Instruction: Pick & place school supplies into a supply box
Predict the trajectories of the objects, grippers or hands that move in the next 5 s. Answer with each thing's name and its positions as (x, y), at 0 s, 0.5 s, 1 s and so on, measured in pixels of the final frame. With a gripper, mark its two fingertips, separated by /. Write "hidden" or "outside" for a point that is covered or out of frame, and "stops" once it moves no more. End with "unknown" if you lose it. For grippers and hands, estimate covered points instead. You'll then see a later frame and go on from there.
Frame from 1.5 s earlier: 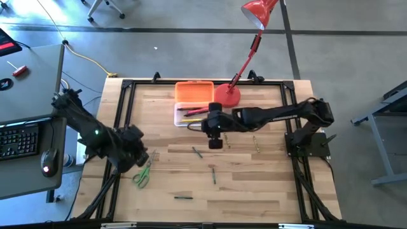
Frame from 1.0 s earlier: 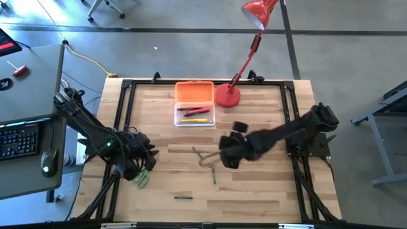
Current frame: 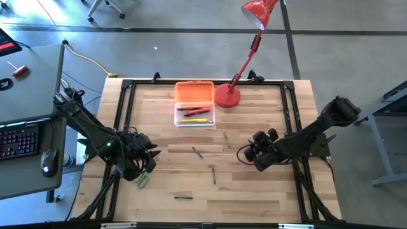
robot's right gripper: (248, 140)/(252, 137) (253, 140)/(257, 137) (254, 141)/(258, 138) (251, 138)/(252, 138) (238, 139)/(238, 139) (198, 108)/(198, 108) (189, 113)/(189, 112) (189, 112)/(190, 110) (192, 119)/(193, 114) (218, 134)/(221, 130) (222, 136)/(225, 133)

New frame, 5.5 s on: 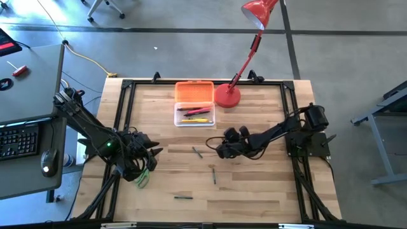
light green crayon: hidden (225, 139) (225, 137) hidden hidden hidden hidden (200, 117) stops
robot's right gripper: (222, 139)/(225, 136) (223, 138)/(226, 136) (223, 136)/(224, 136) (204, 120)/(204, 120) (192, 115)/(192, 115) (194, 115)/(195, 113) (194, 139)/(195, 135) (197, 152)/(199, 149) stops

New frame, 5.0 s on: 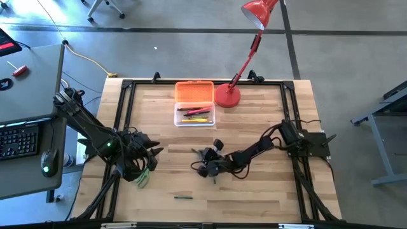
teal crayon: (198, 153) (196, 131) (194, 115) (196, 116) stops
robot's right gripper: (200, 153)/(201, 151) (195, 131)/(195, 131) (197, 117)/(197, 116) (191, 123)/(193, 118) (211, 178)/(207, 174) (215, 183)/(211, 179) (215, 181)/(211, 178) (216, 181)/(212, 178) (213, 178)/(213, 178) (194, 159)/(194, 159) (195, 114)/(195, 113)

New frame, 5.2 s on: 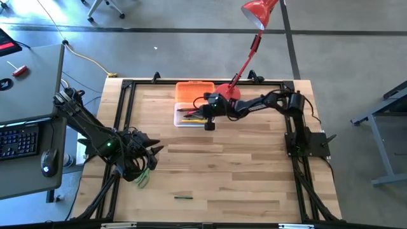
robot's left gripper: (160, 141)/(164, 147) (160, 141)/(164, 147) (174, 178)/(173, 186) (188, 196)/(187, 204) (188, 196)/(187, 203) (187, 195)/(187, 202) (188, 189)/(188, 196) (190, 190)/(190, 197) (187, 191)/(187, 198) (188, 191)/(188, 192) (193, 187)/(193, 188)
robot's right gripper: (196, 113)/(196, 113) (192, 117)/(192, 113) (188, 133)/(188, 129) (189, 139)/(190, 135) (189, 146)/(189, 141) (189, 146)/(189, 142) (188, 151)/(188, 146) (188, 152)/(188, 148) (188, 152)/(188, 148) (188, 153)/(188, 148) (194, 167)/(194, 163)

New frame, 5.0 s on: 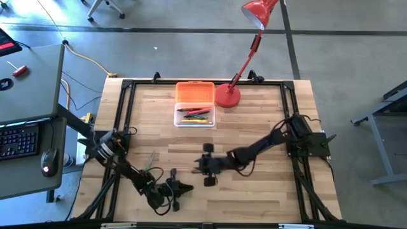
robot's left gripper: (193, 187)/(193, 188) (202, 157)/(203, 159) (207, 117)/(207, 118) (200, 110)/(201, 113) (196, 110)/(197, 113) (151, 156)/(153, 157) (143, 182)/(144, 182) (146, 185)/(147, 186) (145, 179)/(149, 184) (146, 179)/(151, 183) (160, 169)/(161, 170)
robot's right gripper: (194, 167)/(194, 163) (214, 177)/(214, 173) (220, 178)/(220, 174) stops

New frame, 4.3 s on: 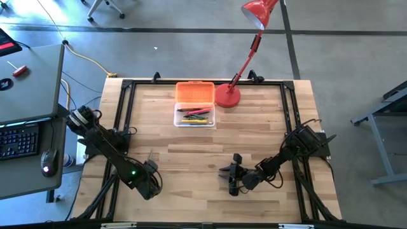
robot's left gripper: (144, 178)/(150, 184) (149, 179)/(150, 180) (186, 140)/(186, 141) (184, 122)/(184, 123) (185, 122)/(186, 123) (186, 120)/(188, 126) (188, 127)/(189, 131) (189, 124)/(190, 128) (189, 125)/(190, 127) (190, 125)/(191, 127) (188, 135)/(189, 135)

